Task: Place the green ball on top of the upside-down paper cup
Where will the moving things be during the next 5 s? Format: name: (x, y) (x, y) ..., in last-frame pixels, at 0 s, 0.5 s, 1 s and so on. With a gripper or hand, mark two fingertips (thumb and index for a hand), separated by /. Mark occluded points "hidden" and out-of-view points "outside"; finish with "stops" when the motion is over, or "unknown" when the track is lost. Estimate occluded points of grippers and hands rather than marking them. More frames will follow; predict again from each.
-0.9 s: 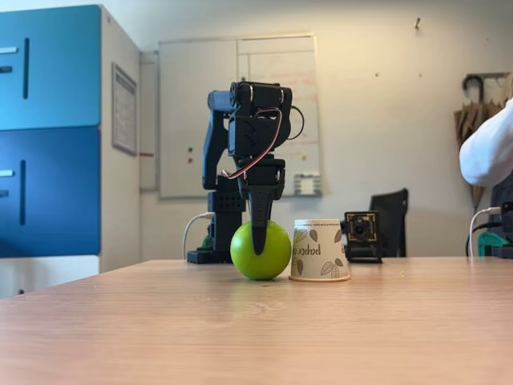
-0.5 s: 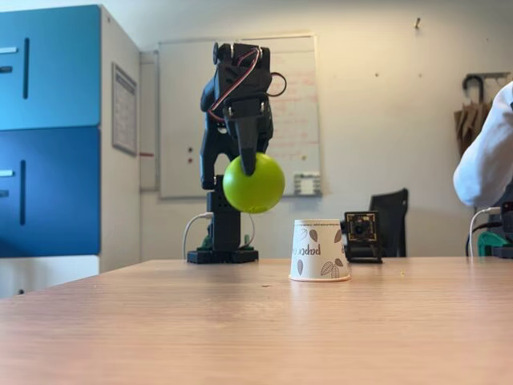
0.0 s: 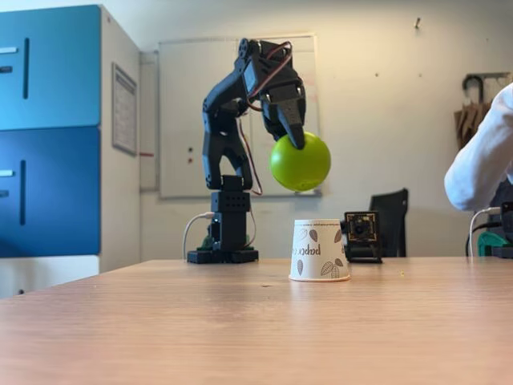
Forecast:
green ball: (300, 161) (316, 184) (312, 190) (309, 194) stops
black robot gripper: (300, 149)/(291, 156) (319, 176)/(306, 176) (313, 182)/(303, 182) (306, 180)/(299, 184) (303, 174)/(297, 176) (285, 147)/(280, 148) (250, 162)/(243, 163) (218, 216)/(209, 216) (218, 267)/(208, 266) stops
human hand: outside outside outside outside outside (508, 87)/(511, 104) (509, 103)/(511, 124) (509, 128)/(511, 155) (509, 144)/(504, 172) (503, 141)/(480, 165) outside

